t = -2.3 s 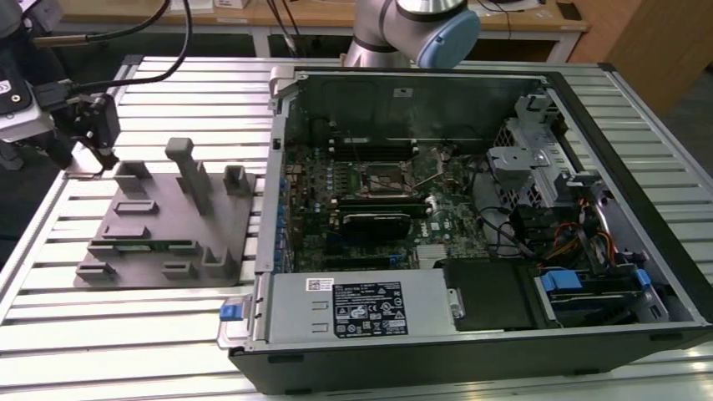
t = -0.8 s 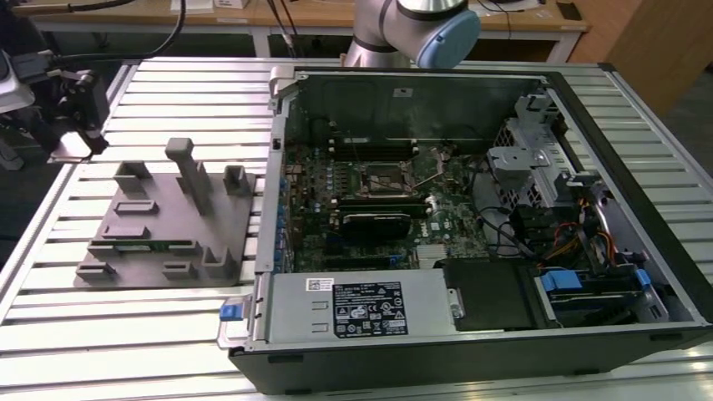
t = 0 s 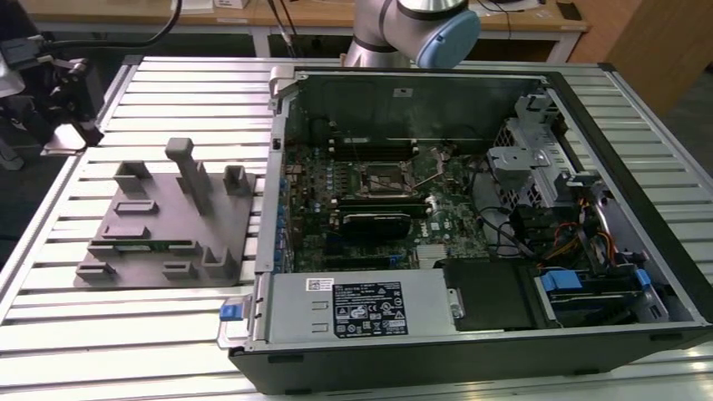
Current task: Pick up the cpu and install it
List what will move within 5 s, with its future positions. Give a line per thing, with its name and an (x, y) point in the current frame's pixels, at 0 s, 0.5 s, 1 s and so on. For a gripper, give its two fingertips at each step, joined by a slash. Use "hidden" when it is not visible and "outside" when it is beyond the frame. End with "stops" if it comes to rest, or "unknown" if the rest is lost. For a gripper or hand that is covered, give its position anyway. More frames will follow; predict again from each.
silver square CPU: (64, 139) (59, 135) (55, 131) (52, 126) (48, 121) (45, 117) (42, 113) (38, 109) (35, 104) stops
gripper: (101, 150)/(63, 150) (98, 145)/(59, 145) (95, 141)/(55, 141) (92, 137)/(52, 136) (89, 133)/(49, 132) (86, 129)/(45, 128) (83, 124)/(42, 124) (80, 119)/(38, 119) stops

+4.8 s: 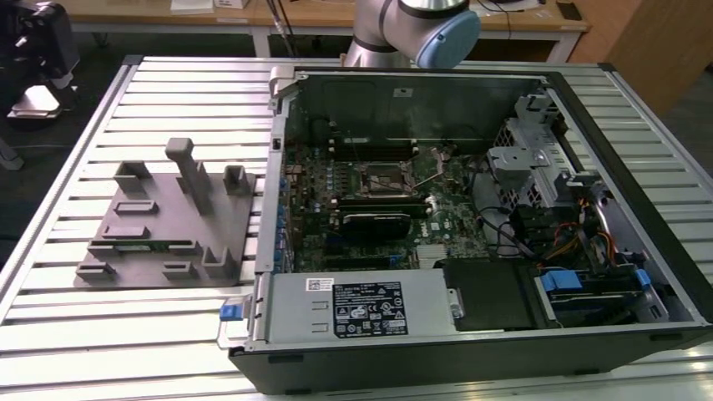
silver square CPU: (36, 104) (39, 102) (43, 101) (49, 99) (55, 99) (61, 97) (68, 96) (74, 95) (81, 94) (87, 93) (93, 93)
gripper: (78, 115)/(36, 114) (80, 114)/(38, 114) (84, 113)/(42, 113) (90, 112)/(48, 112) (95, 111)/(53, 111) (101, 110)/(60, 109) (107, 109)/(66, 109) (113, 108)/(71, 108) (118, 107)/(77, 107) (124, 106)/(83, 106) (130, 105)/(89, 105)

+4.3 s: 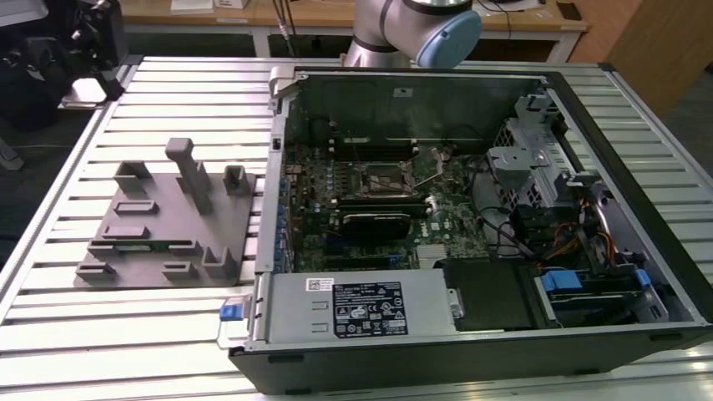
silver square CPU: (85, 94) (91, 93) (97, 92) (103, 91) (111, 90) (118, 89) (125, 88) (132, 87) (139, 87) (146, 86) (154, 85)
gripper: (121, 107)/(81, 106) (127, 106)/(87, 105) (133, 105)/(93, 104) (139, 104)/(99, 103) (145, 103)/(105, 102) (151, 102)/(111, 101) (158, 101)/(118, 100) (165, 100)/(125, 100) (172, 99)/(132, 99) (178, 99)/(139, 98) (185, 98)/(146, 97)

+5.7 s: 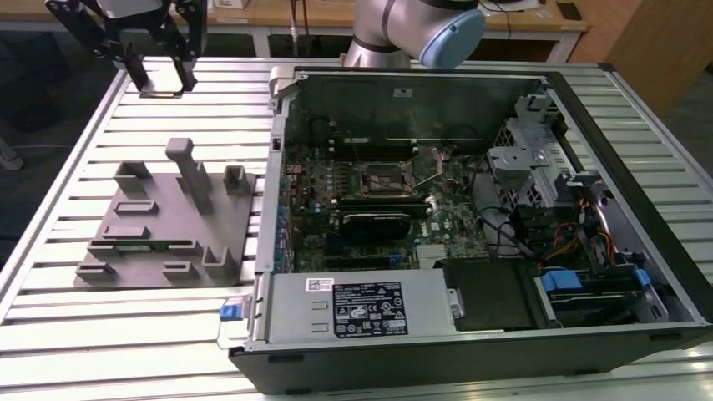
silver square CPU: (162, 84) (168, 83) (174, 82) (180, 81) (185, 81) (192, 81) (198, 80) (205, 79) (212, 78) (219, 77) (226, 77)
gripper: (193, 97)/(154, 96) (199, 96)/(160, 96) (204, 96)/(165, 95) (209, 95)/(171, 95) (215, 95)/(176, 94) (221, 94)/(183, 94) (228, 93)/(190, 93) (234, 93)/(196, 92) (240, 92)/(202, 91) (246, 91)/(209, 90) (252, 90)/(215, 89)

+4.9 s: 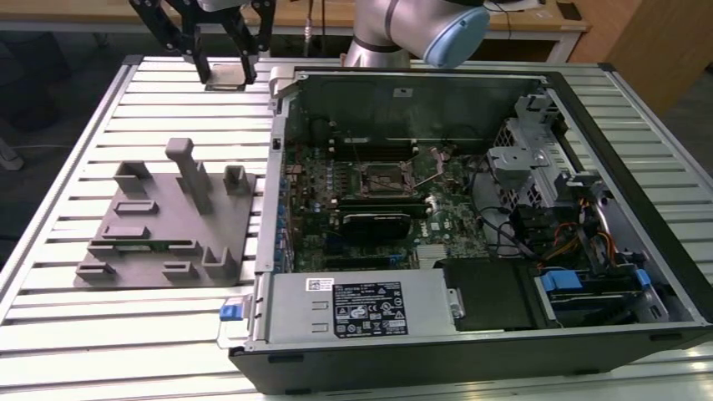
silver square CPU: (225, 77) (231, 76) (238, 75) (244, 74) (252, 72) (257, 72) (263, 71) (269, 70) (274, 70) (280, 69) (290, 71)
gripper: (251, 90)/(214, 90) (257, 89)/(220, 89) (264, 88)/(227, 88) (270, 88)/(233, 87) (276, 86)/(239, 86) (281, 86)/(245, 85) (287, 85)/(250, 84) (293, 84)/(256, 83) (297, 83)/(261, 82) (302, 82)/(266, 82) (311, 84)/(275, 83)

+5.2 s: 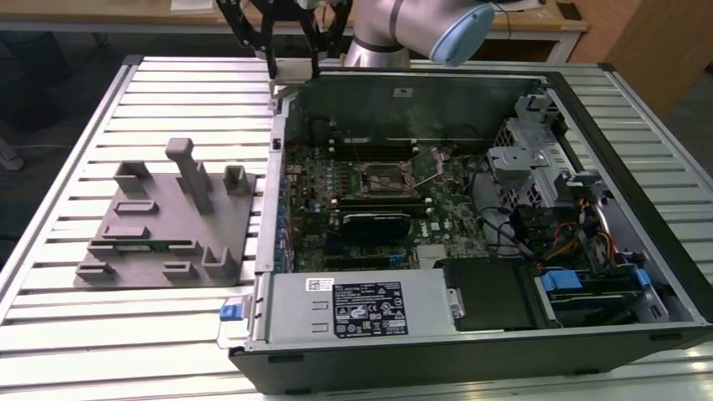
silver square CPU: (294, 71) (309, 76) (321, 81) (330, 84) (338, 87) (346, 90) (354, 93) (361, 97) (369, 100) (375, 104) (381, 107)
gripper: (315, 85)/(280, 85) (326, 88)/(291, 88) (340, 93)/(306, 92) (349, 96)/(315, 95) (356, 99)/(322, 98) (363, 101)/(330, 101) (371, 105)/(338, 104) (378, 108)/(345, 107) (384, 111)/(352, 111) (391, 114)/(359, 114) (396, 117)/(365, 117)

